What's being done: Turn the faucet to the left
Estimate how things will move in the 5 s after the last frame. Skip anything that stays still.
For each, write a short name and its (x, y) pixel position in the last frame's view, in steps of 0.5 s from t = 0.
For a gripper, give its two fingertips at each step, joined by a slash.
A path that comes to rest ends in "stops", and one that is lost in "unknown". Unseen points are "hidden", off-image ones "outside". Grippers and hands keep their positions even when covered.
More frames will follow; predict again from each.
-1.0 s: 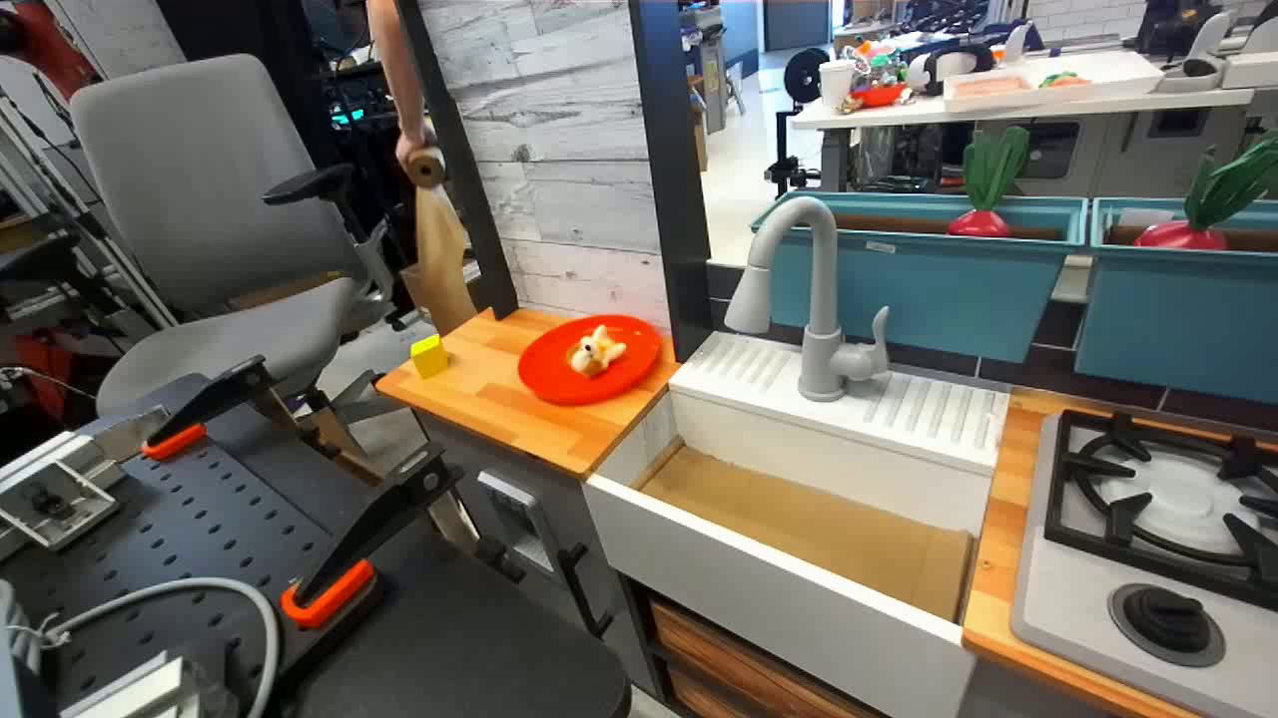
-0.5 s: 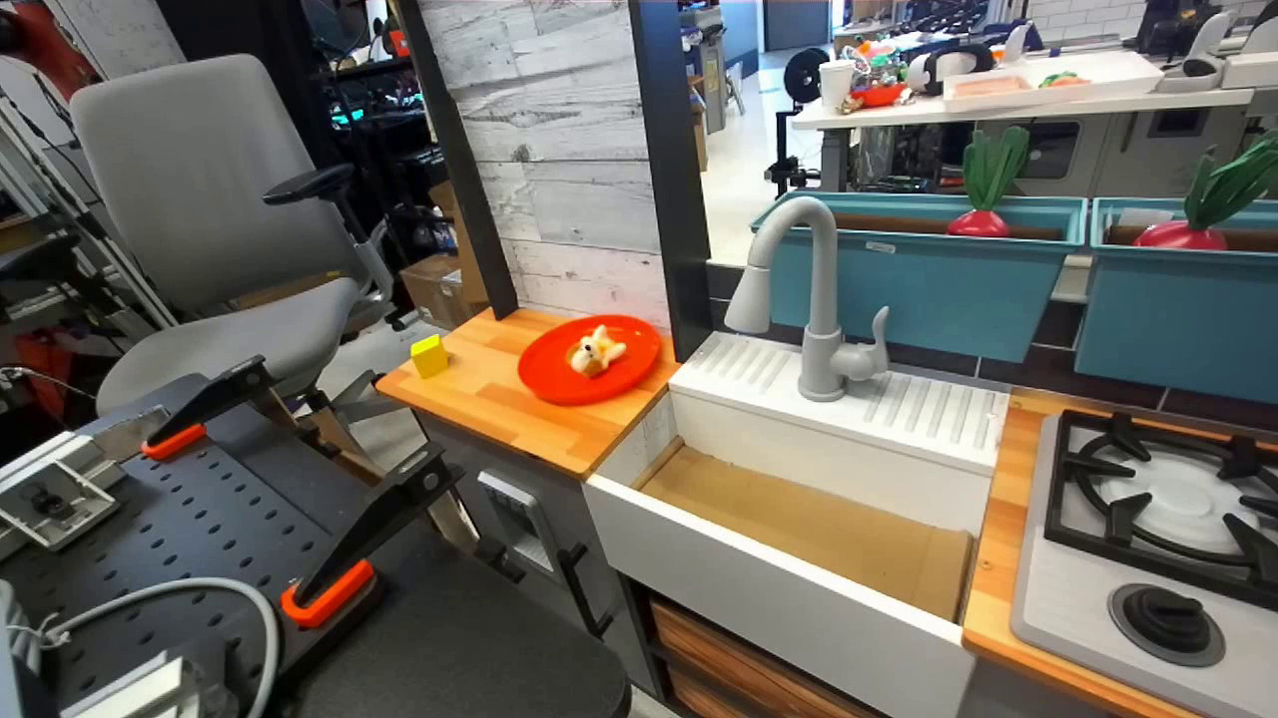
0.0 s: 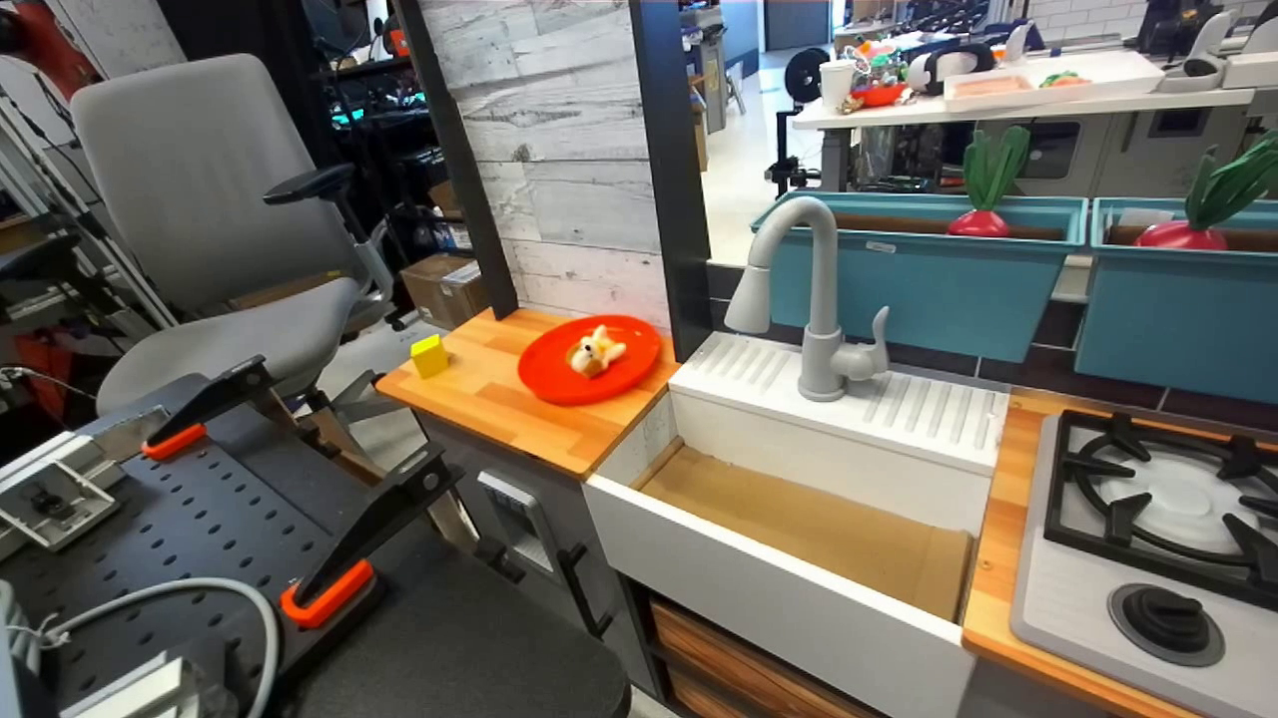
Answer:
brown paper roll: hidden hidden (445, 175) hidden hidden hidden hidden hidden hidden (405, 50) (405, 50)
gripper: outside outside outside (704, 113)/(644, 83) (745, 158)/(686, 125) (753, 206)/(693, 173) (786, 276)/(727, 239) (790, 290)/(755, 268) (767, 277)/(753, 267) (739, 269)/(730, 256) (732, 239)/(727, 226)

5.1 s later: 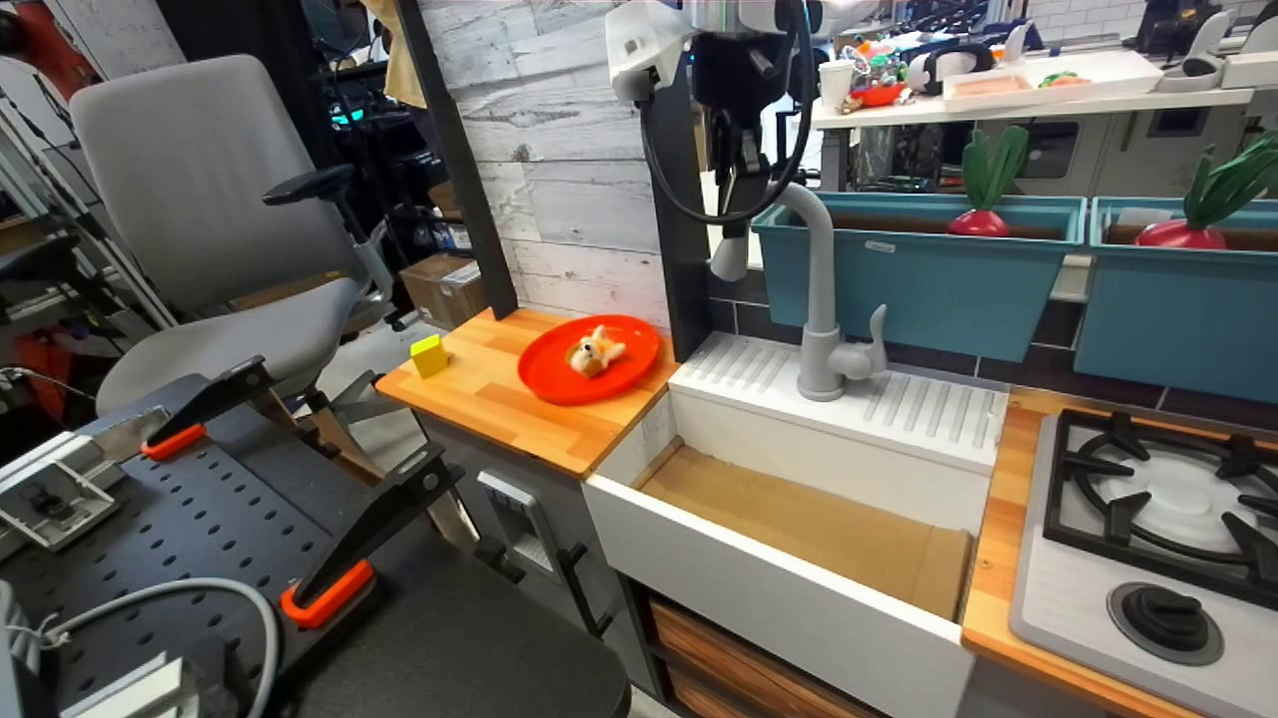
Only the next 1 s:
gripper: (733, 237)/(728, 224) (734, 238)/(723, 208) (717, 252)/(698, 204)

